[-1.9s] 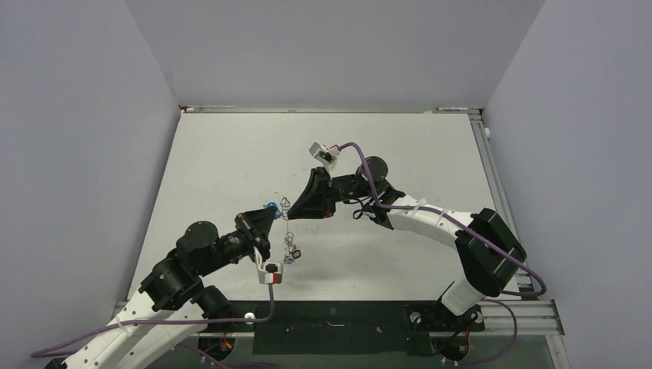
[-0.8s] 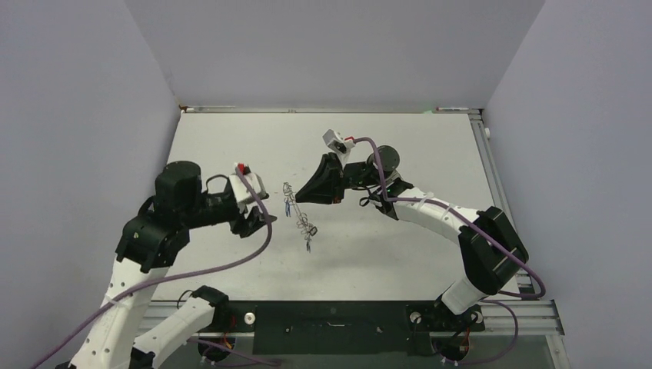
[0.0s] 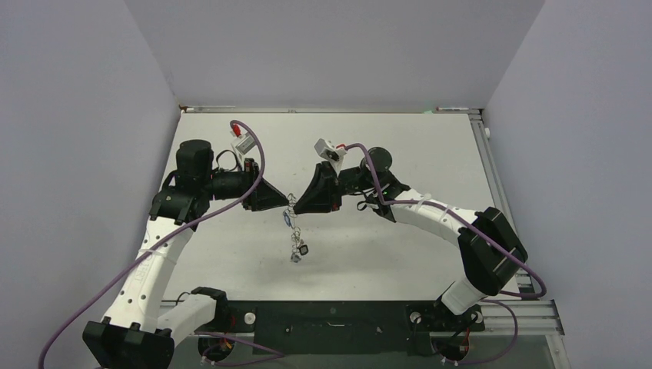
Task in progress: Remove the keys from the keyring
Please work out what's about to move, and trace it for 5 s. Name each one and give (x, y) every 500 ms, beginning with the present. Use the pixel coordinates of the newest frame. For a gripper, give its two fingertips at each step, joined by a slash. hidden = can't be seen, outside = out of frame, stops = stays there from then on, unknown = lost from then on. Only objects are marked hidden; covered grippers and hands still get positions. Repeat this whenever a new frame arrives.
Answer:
large metal keyring with tagged keys: (294, 227) (293, 230) (292, 231) (293, 229) (296, 230) (294, 226) (283, 219) (276, 214) (278, 209) stops
robot's left gripper: (286, 197)/(289, 200) (288, 200)/(290, 202) (289, 202)/(291, 204) (289, 209)/(291, 212) (293, 210)/(293, 211) (288, 197)/(289, 197) (277, 193)/(278, 192) stops
robot's right gripper: (294, 211)/(293, 209) (293, 213)/(291, 211) (292, 215)/(291, 213) (292, 216)/(291, 214) (292, 215)/(291, 213) (291, 202)/(292, 181) (289, 198)/(294, 178) (280, 208)/(283, 191) (278, 206)/(281, 194) (280, 199)/(280, 196) (284, 201)/(285, 193)

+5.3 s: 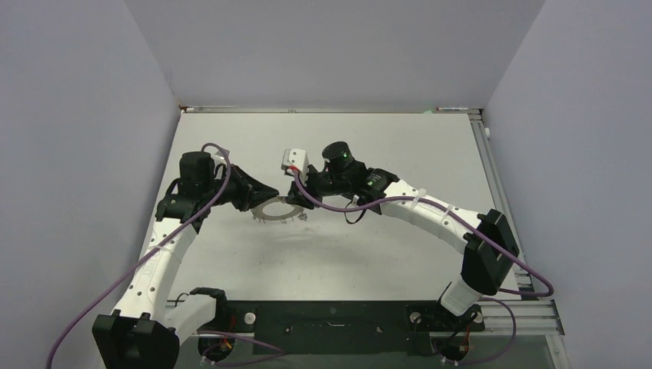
large metal keyring with tagged keys: (278, 208) (278, 207) (277, 206) (276, 204) (274, 206) (271, 209) (277, 218) (276, 231) (269, 241) stops
robot's left gripper: (277, 192)/(277, 191) (277, 190)/(277, 189) (277, 188)/(277, 187) (275, 187)/(275, 185) (276, 184)/(276, 183) (278, 187)/(279, 186) (280, 190)/(280, 188) (275, 188)/(275, 186) (231, 204)/(250, 195) (221, 215)/(235, 227) (226, 235)/(231, 249)
robot's right gripper: (288, 200)/(289, 194) (288, 204)/(290, 194) (288, 203)/(290, 192) (297, 193)/(303, 177) (287, 207)/(291, 191) (281, 207)/(285, 190) (277, 207)/(280, 193) (282, 205)/(284, 194) (300, 213)/(306, 200) (294, 227)/(300, 215) (288, 221)/(294, 210)

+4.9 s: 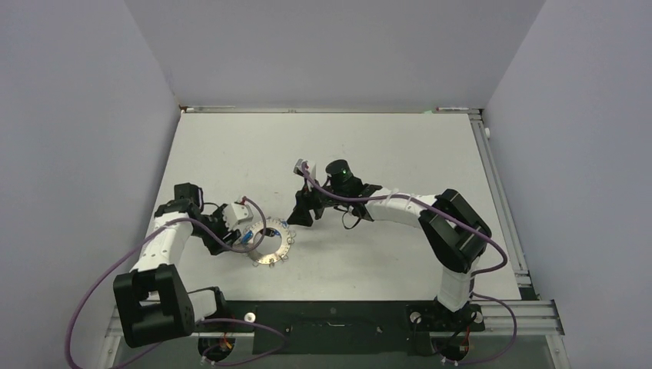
large metal keyring with tagged keys: (269, 241) (269, 241) (272, 243) (274, 245) (275, 244) (276, 243) (277, 242) (276, 242) (276, 242) (278, 242) (286, 243)
robot's left gripper: (225, 233)/(231, 247) (231, 239)/(232, 245) (245, 233)/(245, 235) (231, 224)/(235, 244) (240, 232)/(241, 241) (246, 230)/(246, 232) (218, 208)/(225, 219) (193, 205)/(207, 216) stops
robot's right gripper: (288, 221)/(294, 210) (288, 220)/(294, 209) (277, 222)/(283, 212) (275, 225)/(280, 215) (277, 220)/(283, 210) (275, 221)/(281, 210) (264, 221)/(269, 207) (254, 225)/(255, 208) (248, 240)/(248, 224) (243, 242)/(241, 225) (250, 242)/(248, 234)

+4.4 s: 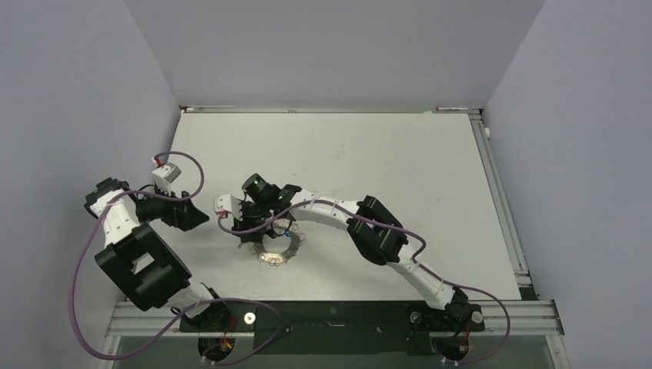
large metal keyring with tagged keys: (276, 242) (284, 243) (292, 244) (299, 243) (306, 245) (310, 245) (310, 245) (310, 245) (308, 244) (312, 239) (312, 233)
robot's left gripper: (190, 206)/(208, 217) (190, 205)/(209, 217) (202, 198)/(222, 213) (200, 195)/(223, 207) (208, 195)/(231, 208) (204, 191)/(229, 203) (198, 188)/(223, 197) (197, 186)/(222, 194) (192, 175)/(219, 183) (220, 188)/(241, 193) (265, 209)/(276, 214)
robot's right gripper: (242, 242)/(241, 224) (247, 242)/(245, 232) (260, 243)/(258, 236) (272, 229)/(272, 227) (282, 226)/(283, 224) (275, 228)/(275, 223) (277, 237)/(279, 222) (278, 240)/(280, 227) (278, 234)/(279, 232) (286, 220)/(287, 218) (289, 206)/(290, 204)

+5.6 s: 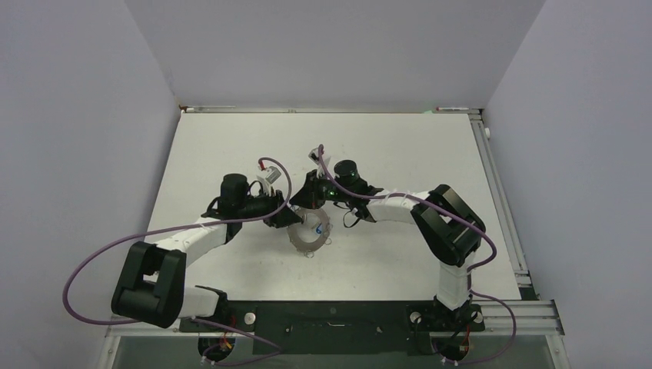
large metal keyring with tagged keys: (309, 228) (301, 219) (257, 209) (248, 202) (251, 181) (257, 173) (259, 172) (257, 178) (257, 192) (262, 212) (292, 220)
robot's left gripper: (296, 215)/(301, 218) (292, 203)/(293, 204) (265, 196)/(265, 197) (257, 207)/(256, 208) (260, 192)/(260, 193) (263, 187)/(264, 188) (265, 187)/(265, 188) (263, 187)/(263, 188) (261, 196)/(262, 197) (265, 211)/(266, 213) (267, 215)/(272, 233)
robot's right gripper: (291, 201)/(292, 200) (301, 191)/(302, 191) (310, 188)/(316, 184) (306, 203)/(312, 191) (298, 218)/(303, 203) (289, 213)/(291, 196) (275, 211)/(275, 193) (276, 201)/(276, 199) (279, 203)/(279, 201) (282, 208)/(282, 206) (284, 211)/(284, 209)

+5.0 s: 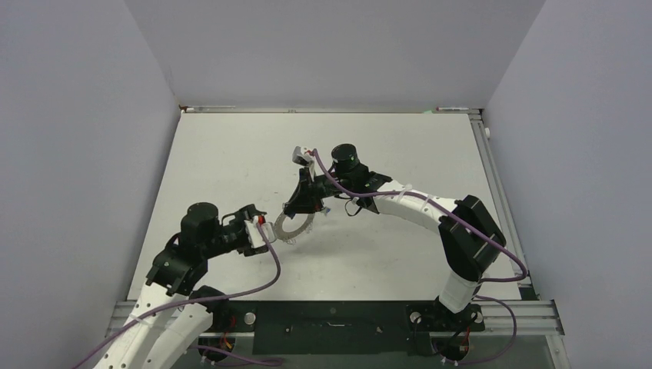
large metal keyring with tagged keys: (294, 220) (275, 225) (276, 241) (284, 251) (280, 253) (278, 249) (292, 249) (289, 245) (281, 255) (286, 254) (284, 261)
robot's left gripper: (267, 214)/(273, 234) (263, 208)/(268, 232) (270, 222)/(270, 243) (277, 235)/(275, 249) (278, 239)/(277, 242) (275, 231)/(276, 233) (276, 224)/(278, 234) (277, 226)/(277, 246) (285, 236)/(282, 251) (286, 238)/(284, 250) (286, 245)/(285, 248)
robot's right gripper: (284, 212)/(284, 209) (285, 223)/(284, 221) (283, 236)/(282, 233) (280, 244)/(279, 241) (281, 247)/(280, 244) (289, 238)/(288, 235) (291, 238)/(290, 235) (288, 241)/(287, 238) (288, 247)/(287, 244) stops

